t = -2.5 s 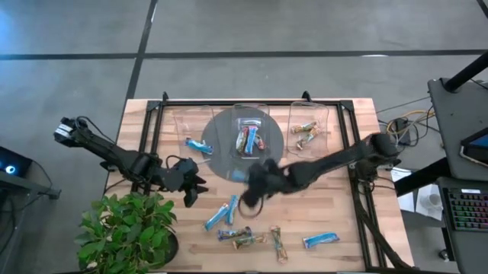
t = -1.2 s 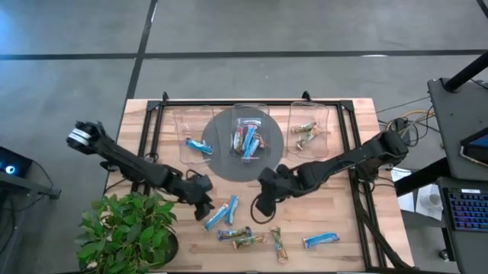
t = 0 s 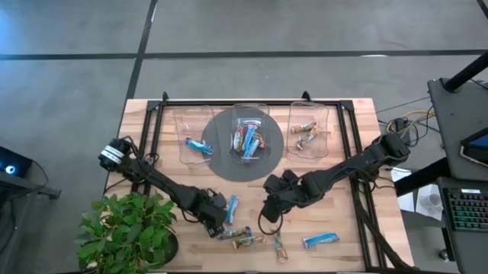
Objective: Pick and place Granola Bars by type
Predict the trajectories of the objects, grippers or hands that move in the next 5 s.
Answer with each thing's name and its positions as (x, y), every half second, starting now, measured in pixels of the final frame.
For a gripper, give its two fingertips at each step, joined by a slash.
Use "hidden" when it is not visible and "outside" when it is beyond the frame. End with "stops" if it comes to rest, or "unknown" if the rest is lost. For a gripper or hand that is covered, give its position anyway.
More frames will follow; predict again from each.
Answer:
light blue granola bar: (217, 215) (208, 177) (210, 137) (232, 151) (238, 167) (239, 169) (239, 168) hidden hidden hidden hidden
robot's left gripper: (215, 215)/(217, 220) (213, 180)/(214, 180) (200, 129)/(201, 129) (236, 167)/(236, 168) (240, 168)/(240, 169) (241, 166)/(241, 167) (242, 167)/(242, 168) (243, 163)/(243, 167) (227, 160)/(228, 167) (220, 164)/(222, 171) (220, 169)/(222, 175)
robot's right gripper: (265, 201)/(271, 191) (266, 183)/(274, 176) (267, 176)/(275, 170) (275, 174)/(283, 169) (254, 168)/(261, 166) (245, 167)/(252, 166) (243, 167)/(249, 166) (246, 167)/(247, 167) (265, 157)/(266, 157) (312, 136)/(314, 136) (311, 135)/(315, 135)

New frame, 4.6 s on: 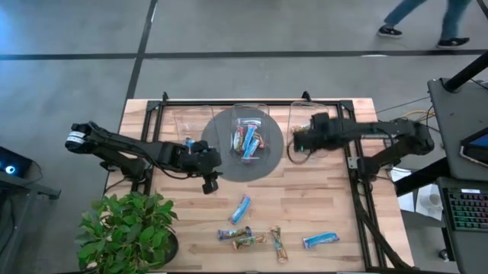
light blue granola bar: (241, 209) (241, 209) (241, 209) (241, 209) (241, 209) (242, 209) (243, 192) (246, 162) (249, 136) stops
robot's left gripper: (220, 164)/(222, 171) (219, 171)/(222, 177) (217, 178)/(219, 185) (225, 189)/(227, 195) (235, 199)/(238, 204) (242, 205)/(246, 210) (242, 205)/(244, 208) (249, 180)/(250, 180) (250, 128)/(251, 129) (247, 128)/(251, 132) (225, 165)/(226, 172)
robot's right gripper: (315, 135)/(317, 134) (311, 136)/(316, 136) (290, 154)/(299, 151) (283, 195)/(292, 190) (277, 201)/(287, 197) (279, 199)/(288, 195) (279, 199)/(288, 195) (277, 191)/(286, 187) (277, 185)/(286, 181) (277, 187)/(286, 183) (281, 228)/(288, 220)

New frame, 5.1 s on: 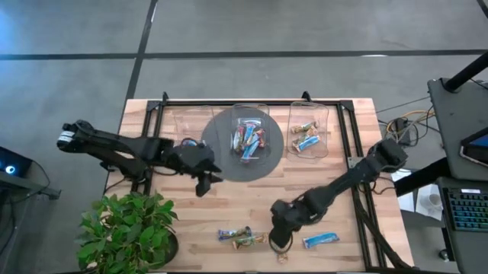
brown granola bar: (279, 244) hidden (303, 168) (304, 159) (305, 144) (307, 132) stops
dark blue nut bar: (234, 234) (234, 234) (234, 234) (234, 234) (234, 234) (234, 234) (234, 234) (234, 234) (235, 231) (232, 218) (231, 213)
robot's left gripper: (221, 170)/(223, 177) (216, 176)/(217, 182) (216, 176)/(218, 182) (217, 176)/(219, 182) (216, 177)/(218, 183) (221, 194)/(221, 201) (227, 216)/(226, 223) (226, 234)/(224, 242) (231, 235)/(230, 243) (229, 216)/(229, 223) (223, 212)/(225, 219)
robot's right gripper: (279, 237)/(286, 229) (274, 251)/(281, 244) (287, 210)/(288, 209) (315, 144)/(317, 144) (299, 141)/(307, 141) (281, 183)/(289, 175) (281, 207)/(289, 197) (289, 213)/(296, 203) (290, 212)/(297, 203) stops

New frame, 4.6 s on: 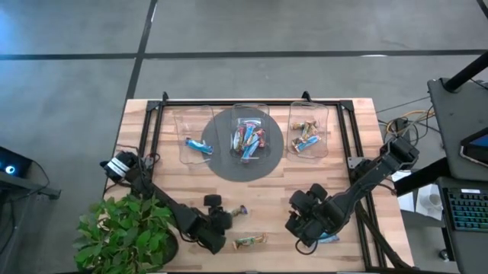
dark blue nut bar: (231, 214) (230, 213) (230, 206) (214, 158) (209, 144) stops
robot's left gripper: (228, 215)/(229, 223) (222, 213)/(224, 220) (223, 210)/(224, 215) (218, 169)/(220, 170) (199, 140)/(201, 140) (203, 144)/(209, 147) (212, 167)/(214, 175) (210, 173)/(212, 181) (211, 173)/(213, 180) (211, 173)/(213, 180) (218, 146)/(223, 153)
robot's right gripper: (291, 210)/(297, 201) (291, 209)/(298, 200) (292, 207)/(298, 198) (289, 191)/(296, 183) (286, 177)/(294, 171) (287, 190)/(294, 181) (294, 226)/(293, 214) (314, 254)/(310, 242) (312, 247)/(312, 236) (284, 208)/(284, 207) (258, 127)/(259, 127)

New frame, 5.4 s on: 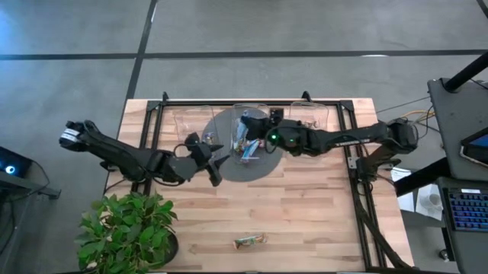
light blue granola bar: (242, 126) (236, 130) (229, 134) (224, 137) (215, 133) (204, 130) hidden hidden hidden (200, 133) (200, 133)
robot's left gripper: (222, 144)/(227, 152) (224, 139)/(230, 145) (219, 132)/(226, 138) (220, 133)/(225, 137) (220, 134)/(222, 135) (199, 132)/(200, 133) (200, 134)/(204, 135) (210, 142)/(215, 147) (213, 157)/(216, 163) (212, 166)/(214, 173) (211, 168)/(214, 175)
robot's right gripper: (244, 118)/(245, 118) (227, 122)/(228, 122) (226, 123)/(228, 123) (227, 130)/(228, 130) (231, 136)/(237, 134) (250, 144)/(261, 140) (249, 149)/(260, 145) (258, 180)/(264, 167) (279, 219)/(276, 204) (271, 246)/(266, 229) (258, 248)/(255, 231)

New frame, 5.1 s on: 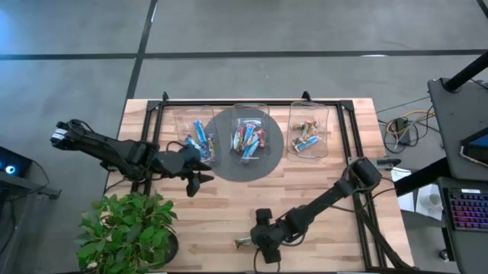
green nut bar: (250, 241) (252, 237) (254, 199) (295, 147) hidden hidden (303, 131) stops
robot's left gripper: (211, 169)/(213, 176) (210, 169)/(212, 176) (210, 168)/(212, 175) (210, 161)/(213, 168) (210, 157)/(213, 164) (211, 153)/(215, 160) (219, 162)/(220, 168) (223, 161)/(221, 166) (214, 145)/(212, 150) (210, 141)/(208, 147) (206, 158)/(205, 160)
robot's right gripper: (258, 248)/(255, 231) (258, 241)/(258, 232) (260, 206)/(260, 205) (310, 141)/(313, 141) (310, 140)/(315, 140) (290, 135)/(300, 128) (285, 141)/(292, 131) (285, 163)/(283, 155) (312, 162)/(309, 153) (324, 152)/(323, 144) (316, 156)/(315, 149)

